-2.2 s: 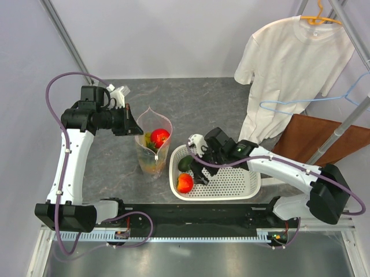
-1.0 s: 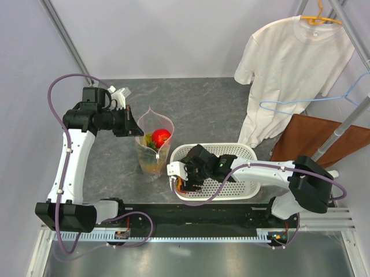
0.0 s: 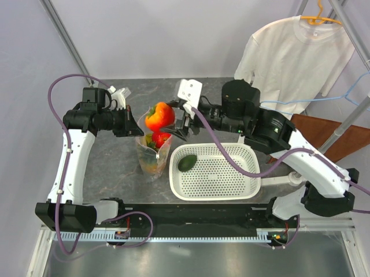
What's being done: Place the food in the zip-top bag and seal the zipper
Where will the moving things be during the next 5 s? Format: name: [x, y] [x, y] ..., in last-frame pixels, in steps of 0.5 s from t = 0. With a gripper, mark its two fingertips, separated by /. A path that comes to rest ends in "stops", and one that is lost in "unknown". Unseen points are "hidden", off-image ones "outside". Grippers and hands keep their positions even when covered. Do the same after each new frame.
red-orange bell pepper: [160, 116] hidden hidden hidden hidden hidden hidden hidden hidden hidden [160, 138]
dark green avocado: [187, 163] [187, 163] [187, 163] [187, 163] [187, 163] hidden hidden [183, 129] [159, 117] [154, 133] hidden
right gripper: [162, 129]/[168, 104] [155, 139]/[154, 124] [173, 151]/[162, 142] [204, 163]/[190, 155] [206, 173]/[194, 162] [193, 176]/[183, 155] [191, 159]/[186, 140] [185, 138]/[187, 122] [156, 125]/[164, 114] [152, 139]/[159, 131] [165, 142]/[173, 135]

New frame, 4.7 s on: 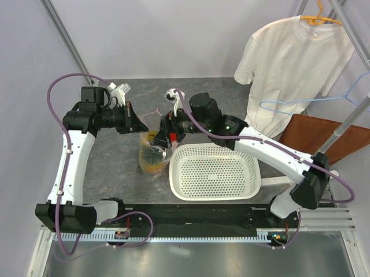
clear zip-top bag: [158, 143] [158, 143] [158, 143] [156, 140] [156, 144] [150, 156] [146, 159] [139, 137] [149, 137] [153, 140] [154, 141]
red-orange bell pepper: hidden [160, 138] [160, 136] [157, 132] hidden hidden hidden [136, 126] [147, 130] [151, 133] hidden
dark green avocado: hidden hidden hidden hidden [166, 141] [161, 152] hidden [147, 128] [160, 131] [164, 134] [164, 135]
white perforated basket: [215, 171] [215, 171] [215, 171] [215, 171] [216, 173] [215, 177] [215, 178] [215, 178] [215, 181] stops
left gripper: [149, 130]/[149, 129] [148, 129]/[148, 128] [150, 128]/[150, 126] [149, 128]/[149, 126] [148, 134]/[148, 132] [142, 128]/[142, 125] [136, 128]/[135, 127] [121, 113]/[121, 112] [133, 118]/[132, 116] [145, 141]/[144, 120] [158, 145]/[158, 120]
right gripper: [153, 143]/[162, 141] [176, 140]/[183, 129] [164, 160]/[170, 147] [171, 142]/[172, 139] [176, 142]/[176, 139] [168, 154]/[168, 151] [162, 155]/[162, 152] [156, 142]/[156, 139] [168, 136]/[168, 133] [172, 136]/[172, 133] [172, 137]/[172, 134]

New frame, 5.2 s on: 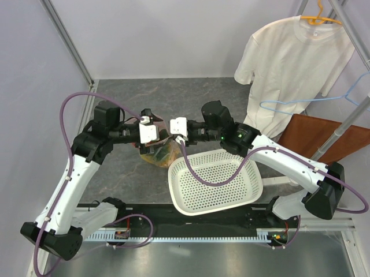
clear zip-top bag: [154, 141] [156, 140] [156, 140] [156, 141] [158, 144] [161, 145] [161, 145] [161, 145] [161, 145] [162, 144] [164, 141]
red-orange bell pepper: hidden [156, 131] hidden hidden [147, 137] hidden hidden hidden hidden hidden hidden
left gripper: [164, 143]/[164, 120] [164, 140]/[164, 116] [165, 137]/[165, 122] [165, 133]/[164, 127] [160, 128]/[159, 126] [162, 132]/[161, 129] [164, 133]/[163, 129] [169, 134]/[168, 122] [171, 134]/[171, 123] [174, 131]/[173, 126] [163, 128]/[162, 125]
right gripper: [172, 137]/[172, 134] [171, 138]/[171, 135] [171, 138]/[172, 132] [171, 138]/[173, 127] [172, 136]/[176, 122] [171, 133]/[174, 125] [171, 131]/[173, 128] [171, 130]/[173, 128] [171, 130]/[173, 128] [173, 131]/[174, 128] [175, 128]/[177, 125]

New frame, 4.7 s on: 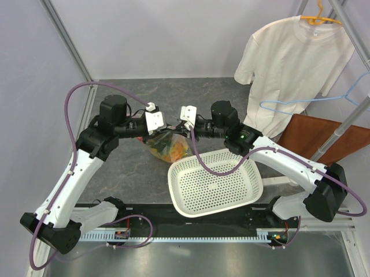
clear zip-top bag: [164, 143] [164, 140] [164, 137] [167, 136] [167, 136] [172, 137] [176, 137] [176, 134] [161, 97] [162, 115] [162, 129]
red-orange bell pepper: hidden hidden [157, 127] [159, 127] [160, 127] [163, 128] [166, 129] [167, 126] [152, 87] hidden hidden
dark green avocado: hidden hidden [172, 125] [174, 124] [175, 124] [177, 126] [179, 126] [180, 123] [166, 86] hidden hidden
left gripper: [173, 131]/[172, 128] [155, 125]/[154, 123] [137, 119]/[136, 118] [128, 122]/[127, 120] [125, 123]/[123, 121] [142, 129]/[140, 121] [160, 132]/[157, 120] [160, 119]/[158, 117] [156, 79]/[155, 77] [157, 119]/[157, 115] [156, 150]/[159, 141]
right gripper: [174, 131]/[176, 128] [177, 126]/[178, 123] [179, 120]/[180, 119] [181, 118]/[182, 116] [182, 118]/[183, 116] [182, 119]/[184, 117] [183, 120]/[184, 118] [185, 125]/[188, 111] [182, 126]/[192, 104] [187, 129]/[199, 107] [194, 132]/[207, 111]

